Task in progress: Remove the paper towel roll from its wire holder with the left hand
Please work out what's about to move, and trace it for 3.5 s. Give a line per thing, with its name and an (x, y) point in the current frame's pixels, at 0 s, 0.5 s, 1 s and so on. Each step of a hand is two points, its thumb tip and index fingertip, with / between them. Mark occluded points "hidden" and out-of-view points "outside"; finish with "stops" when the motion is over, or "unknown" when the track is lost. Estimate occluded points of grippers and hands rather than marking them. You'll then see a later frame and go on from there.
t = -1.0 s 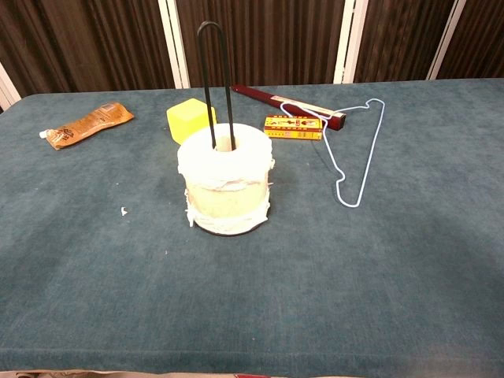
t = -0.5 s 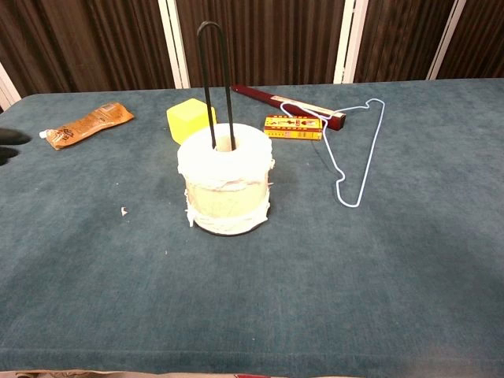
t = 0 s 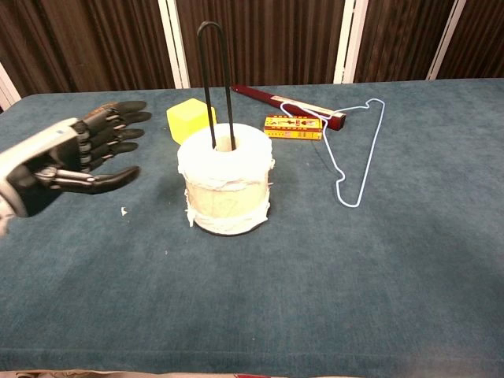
white paper towel roll: (226, 178) (228, 176) (224, 165) (198, 79) hidden (24, 38) (66, 135) (91, 170)
black wire holder: (225, 145) (225, 145) (225, 144) (222, 137) (220, 132) stops
left robot hand: (139, 169)/(146, 104) (215, 176)/(202, 124) (220, 163)/(205, 117) (193, 74)/(172, 23) outside outside (54, 138)/(40, 79) (87, 176)/(72, 117)

